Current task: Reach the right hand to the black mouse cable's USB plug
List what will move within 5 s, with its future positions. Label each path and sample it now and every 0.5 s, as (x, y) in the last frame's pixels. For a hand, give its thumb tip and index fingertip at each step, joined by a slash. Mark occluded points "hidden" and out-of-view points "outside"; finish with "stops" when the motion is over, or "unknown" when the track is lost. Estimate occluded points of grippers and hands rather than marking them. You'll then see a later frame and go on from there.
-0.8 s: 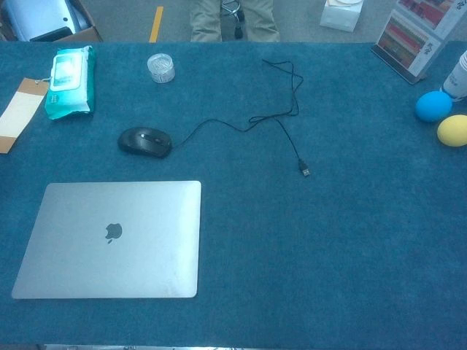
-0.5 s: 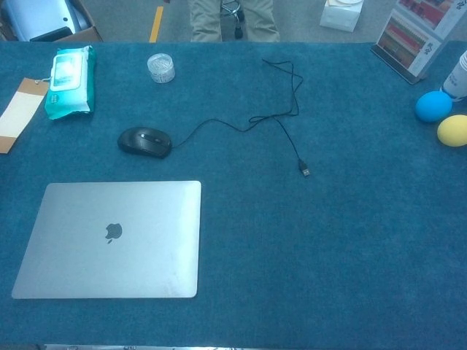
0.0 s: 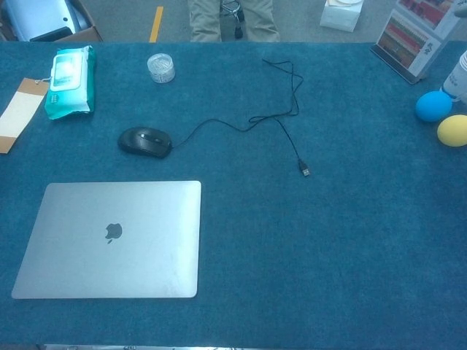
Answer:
black mouse cable's USB plug: (304, 168) (304, 168) (304, 168) (304, 168) (304, 168) (303, 168) (306, 170) (316, 172) (323, 166) (300, 134) (252, 87)
right five-fingered robot hand: outside outside (325, 130)/(317, 113) (313, 147)/(302, 134) (312, 166)/(303, 158) (305, 172)/(299, 165) (308, 173)/(303, 167) (318, 175)/(313, 168) (325, 169)/(320, 162) (302, 138)/(299, 130) (254, 92)/(253, 81)

